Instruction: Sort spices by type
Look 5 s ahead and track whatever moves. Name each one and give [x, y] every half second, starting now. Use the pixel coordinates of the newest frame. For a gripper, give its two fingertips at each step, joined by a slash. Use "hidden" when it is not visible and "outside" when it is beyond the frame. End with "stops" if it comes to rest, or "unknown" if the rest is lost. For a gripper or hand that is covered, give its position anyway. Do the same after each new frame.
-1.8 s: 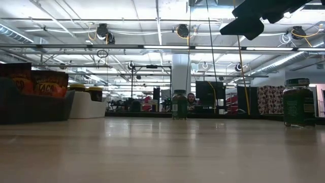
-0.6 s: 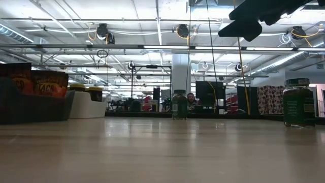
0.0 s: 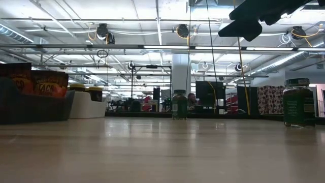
green-labeled glass spice jar: [299, 103] [299, 103] [299, 103] [299, 103] [299, 103] [304, 102] [310, 102] [295, 95] [280, 88] [258, 77] [213, 64]
robot's left gripper: outside outside [1, 21]/[14, 3] [132, 9]/outside [183, 12]/outside [186, 21]/outside [186, 22]/outside [186, 21]/outside [186, 21]/outside [186, 21]/outside [175, 26]/outside
robot's right gripper: [229, 19]/[220, 34] [229, 19]/[220, 34] [233, 29]/[224, 42] [238, 66]/[238, 70] [280, 81]/[283, 80] [287, 82]/[291, 82] [301, 80]/[303, 81] [313, 85]/[312, 85] [306, 85]/[304, 86] [270, 57]/[262, 68] [222, 31]/[209, 43]

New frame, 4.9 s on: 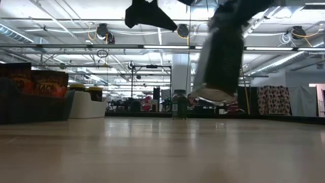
green-labeled glass spice jar: [220, 58] [183, 89] [181, 90] [180, 90] [180, 90] [180, 90] [180, 90] [180, 90] [179, 89] [157, 47] hidden
robot's left gripper: [177, 27]/[191, 2] [154, 30]/[165, 1] [152, 29]/[163, 1] [152, 29]/[163, 1] [156, 23]/outside [189, 46]/[201, 21] [191, 60]/[205, 36] [189, 74]/[204, 55] [190, 72]/[201, 59] [182, 43]/[190, 22] outside
robot's right gripper: [232, 34]/[220, 47] [197, 60]/[185, 67] [199, 61]/[184, 69] [210, 47]/[188, 58] [246, 35]/[227, 44] [289, 49]/[266, 66] [289, 53]/[265, 68] [288, 51]/[263, 66] stops

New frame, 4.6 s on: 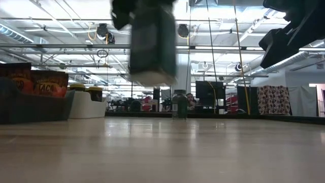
robot's left gripper: [170, 28]/[176, 5] outside outside outside outside outside outside outside outside outside outside
robot's right gripper: [288, 51]/[264, 66] [286, 48]/[262, 65] [281, 41]/[259, 60] [271, 23]/[253, 50] [269, 20]/[253, 48] [270, 20]/[253, 48] stops

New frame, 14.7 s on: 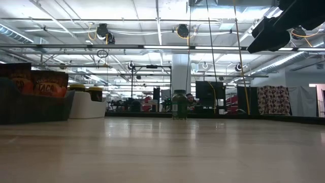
robot's right gripper: [273, 32]/[251, 51] [273, 32]/[250, 51] [268, 21]/[246, 42] [268, 20]/[245, 41] [265, 22]/[243, 42] [265, 22]/[243, 42] [265, 21]/[243, 41] [265, 20]/[243, 41] [265, 20]/[243, 41] [264, 19]/[243, 40] [256, 3]/[236, 28]

